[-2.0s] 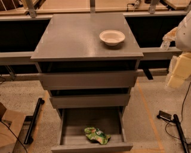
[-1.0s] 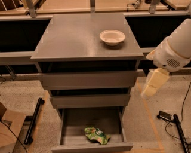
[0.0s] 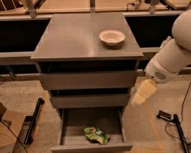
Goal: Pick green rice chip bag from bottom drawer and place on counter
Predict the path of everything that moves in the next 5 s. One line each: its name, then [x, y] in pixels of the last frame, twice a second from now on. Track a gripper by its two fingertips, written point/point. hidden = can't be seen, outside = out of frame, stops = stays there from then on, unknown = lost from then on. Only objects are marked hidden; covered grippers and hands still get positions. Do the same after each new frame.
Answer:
robot gripper with yellow fingers: [134, 104]/[145, 71] [122, 109]/[135, 83] [110, 114]/[126, 95] [102, 121]/[118, 105] [95, 127]/[110, 115] [93, 129]/[109, 119] [90, 130]/[107, 123] [89, 131]/[109, 130] [89, 132]/[110, 135] [90, 133]/[108, 137] [92, 133]/[102, 135]

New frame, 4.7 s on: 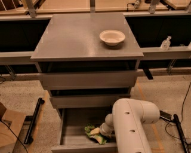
green rice chip bag: [97, 134] [95, 134] [96, 133] [98, 132] [101, 130] [111, 117] [120, 104] [127, 100] [132, 101] [135, 95] [142, 78]
robot gripper with yellow fingers: [90, 133]/[107, 137] [93, 132]/[100, 134] [97, 131]/[100, 133] [100, 130]/[103, 131] [103, 128]/[106, 130] [113, 114]/[115, 116] [123, 100]/[125, 102] [131, 96]/[134, 97] [135, 96]/[139, 97] [138, 89]/[142, 90] [146, 71]/[150, 72]

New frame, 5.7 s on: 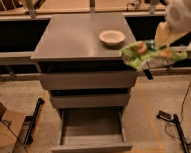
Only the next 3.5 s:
green rice chip bag: [152, 55] [144, 28] [132, 17] [116, 13] [94, 6] [78, 12] [66, 20] [73, 38]
robot gripper with yellow fingers: [156, 46]/[161, 48] [149, 15]/[155, 15] [136, 3]/[141, 3] [119, 1]/[123, 1] [95, 0]/[100, 0] [79, 2]/[83, 3] [68, 10]/[71, 11] [57, 9]/[73, 3]

